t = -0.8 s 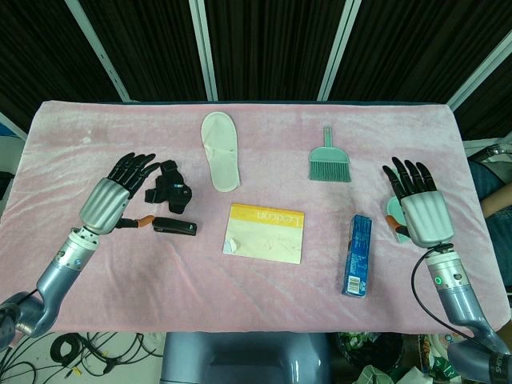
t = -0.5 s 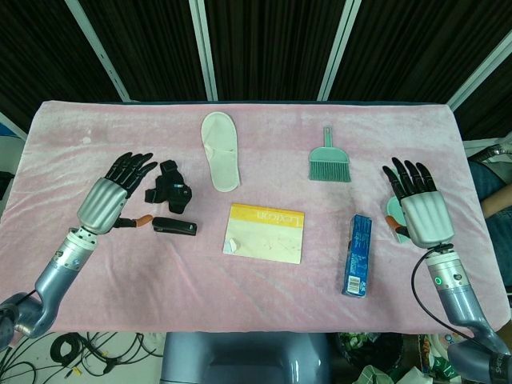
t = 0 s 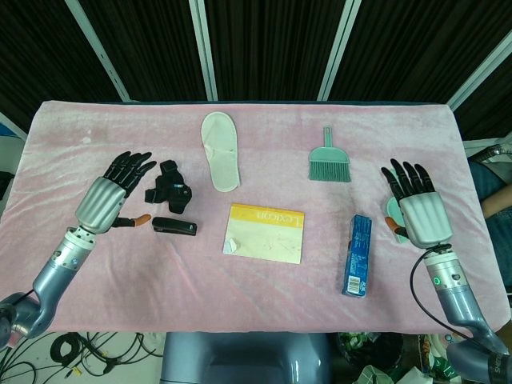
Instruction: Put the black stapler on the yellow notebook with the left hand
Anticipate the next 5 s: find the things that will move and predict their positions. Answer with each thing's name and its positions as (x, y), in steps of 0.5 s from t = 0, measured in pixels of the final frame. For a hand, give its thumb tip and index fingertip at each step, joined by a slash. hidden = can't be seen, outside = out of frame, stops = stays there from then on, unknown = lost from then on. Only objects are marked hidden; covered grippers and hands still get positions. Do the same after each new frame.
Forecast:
black stapler: (174, 226) (174, 226) (174, 226) (174, 226) (174, 226) (174, 226) (178, 221) (194, 214) (241, 226) (257, 229) (258, 229)
left robot hand: (150, 216)/(156, 162) (148, 215)/(154, 162) (146, 227)/(158, 182) (147, 236)/(164, 199) (159, 232)/(171, 203) (168, 231)/(178, 210) (172, 226)/(181, 208) (186, 218)/(195, 201) (234, 230)/(244, 213) (250, 235)/(267, 211) (251, 235)/(274, 193)
right robot hand: (386, 218)/(382, 168) (387, 218)/(384, 168) (390, 220)/(388, 169) (394, 221)/(392, 170) (397, 222)/(397, 171) (400, 225)/(400, 175) (401, 224)/(402, 175) (402, 224)/(403, 174) (404, 223)/(405, 173) (406, 222)/(409, 172) (407, 222)/(410, 171)

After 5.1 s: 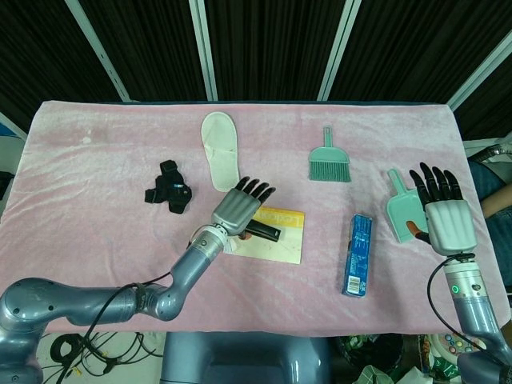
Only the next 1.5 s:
left robot hand: (250, 234)/(275, 189) (186, 208)/(207, 156) (82, 248)/(81, 190) (55, 272)/(43, 216)
right robot hand: (407, 222)/(410, 170) (421, 226)/(422, 174) (447, 255)/(458, 204) (447, 278)/(460, 229)

